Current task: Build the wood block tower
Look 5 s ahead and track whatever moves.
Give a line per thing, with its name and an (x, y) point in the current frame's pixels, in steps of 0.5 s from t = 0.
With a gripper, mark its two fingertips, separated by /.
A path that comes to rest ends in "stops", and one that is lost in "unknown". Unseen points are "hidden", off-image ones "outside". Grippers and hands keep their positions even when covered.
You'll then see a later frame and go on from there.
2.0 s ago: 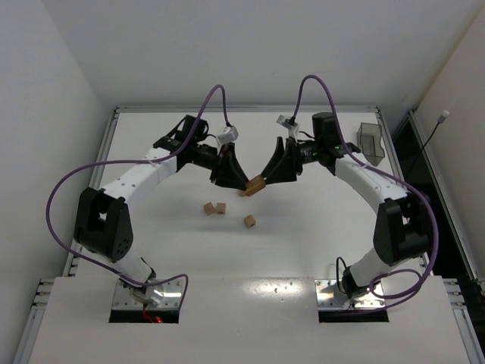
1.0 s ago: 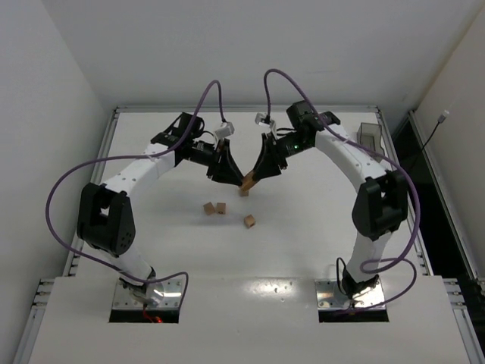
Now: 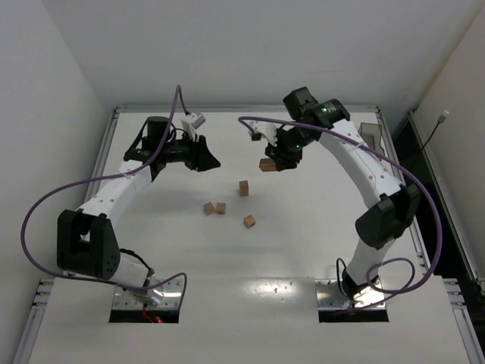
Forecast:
long wooden block: (269, 165) (274, 177) (284, 192) (289, 203) (287, 207) stops
robot's left gripper: (217, 162)/(221, 165) (194, 157)/(198, 158) (183, 160)/(188, 160) (185, 159)/(189, 159) (185, 158)/(189, 159) (185, 159)/(190, 159) (185, 166)/(190, 166) (176, 165)/(182, 164) (170, 166)/(185, 165) stops
robot's right gripper: (277, 168)/(277, 163) (279, 174)/(279, 169) (292, 192)/(290, 187) (294, 203)/(292, 198) (292, 209)/(290, 202) (287, 214)/(285, 205) (292, 191)/(294, 181) (285, 206)/(292, 200) (281, 199)/(288, 193) (280, 207)/(287, 201) (280, 208)/(287, 203)

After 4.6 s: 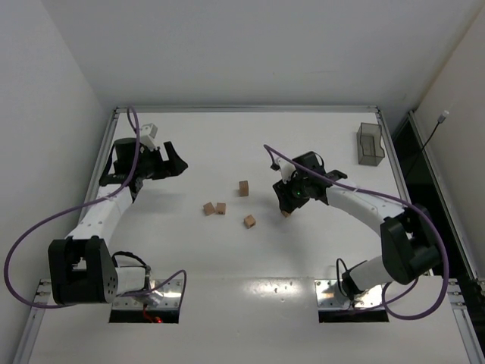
long wooden block: (287, 209) (287, 208) (286, 208) (286, 208) (286, 208) (279, 203) (263, 177) (261, 180) (251, 174) (248, 177) (245, 175)
robot's left gripper: (169, 168)/(187, 165) (169, 167)/(188, 165) (169, 166)/(188, 164) (170, 165)/(188, 164) (170, 165)/(188, 163) (170, 166)/(189, 164) (180, 166)/(197, 169) (182, 158)/(198, 163) (183, 157)/(198, 161) (185, 158)/(199, 162) (187, 162)/(200, 165)
robot's right gripper: (280, 208)/(287, 203) (280, 208)/(287, 202) (281, 210)/(288, 204) (283, 208)/(290, 201) (283, 211)/(289, 206) (281, 206)/(283, 204) (269, 178)/(268, 173) (266, 179)/(265, 176) (256, 173)/(255, 169) (253, 176)/(251, 172) (250, 173)/(248, 170)

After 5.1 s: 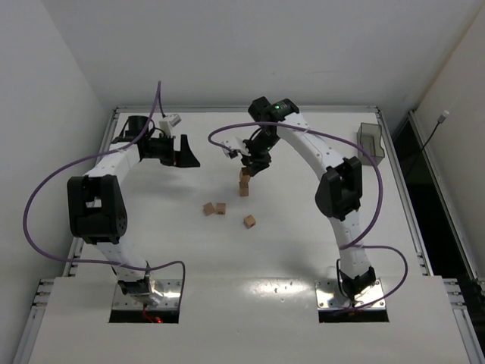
robot's left gripper: (186, 162)/(200, 164) (186, 161)/(199, 164) (186, 163)/(200, 165) (187, 162)/(200, 164) (187, 162)/(200, 164) (184, 166)/(200, 170) (188, 170)/(208, 172) stops
robot's right gripper: (249, 174)/(248, 170) (249, 178)/(247, 174) (249, 179)/(247, 176) (250, 181)/(246, 174) (249, 183)/(244, 170) (271, 163)/(273, 156) (262, 185)/(262, 185) (256, 177)/(256, 177) (253, 181)/(253, 181) (252, 183)/(253, 183) (250, 186)/(251, 185)

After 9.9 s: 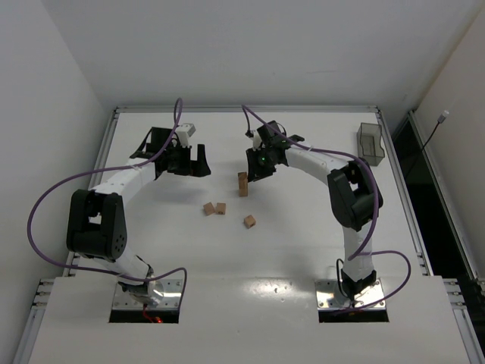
robot's left gripper: (191, 170)/(211, 172) (199, 174)/(212, 176) (215, 181)/(227, 183) (223, 182)/(235, 184) (224, 181)/(237, 184) (224, 182)/(237, 185) (223, 182)/(238, 185) (222, 182)/(238, 185) (222, 182)/(235, 184) (190, 177)/(208, 181) (188, 192)/(204, 201)
robot's right gripper: (249, 181)/(251, 180) (261, 183)/(262, 182) (270, 180)/(272, 180) (272, 178)/(274, 178) (271, 179)/(273, 178) (271, 179)/(273, 179) (270, 179)/(272, 179) (270, 179)/(272, 179) (270, 179)/(272, 179) (278, 175)/(296, 167) (319, 177)/(334, 170)

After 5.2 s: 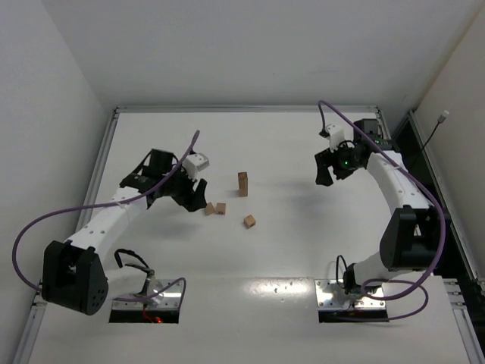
small wooden cube: (209, 209) (209, 209) (209, 209) (209, 209) (207, 203) (209, 187) (226, 162) (245, 166) (244, 168) (244, 171) (243, 172)
robot's left gripper: (197, 195)/(206, 204) (202, 201)/(210, 213) (207, 197)/(215, 209) (207, 199)/(213, 209) (207, 203)/(210, 207) (209, 168)/(211, 173) (228, 156)/(229, 160) (246, 163)/(248, 167) (246, 168)/(247, 172) stops
robot's right gripper: (317, 181)/(331, 173) (313, 184)/(326, 176) (311, 188)/(322, 182) (310, 188)/(322, 182) (310, 188)/(322, 182) (309, 187)/(320, 182) (308, 179)/(319, 174) stops

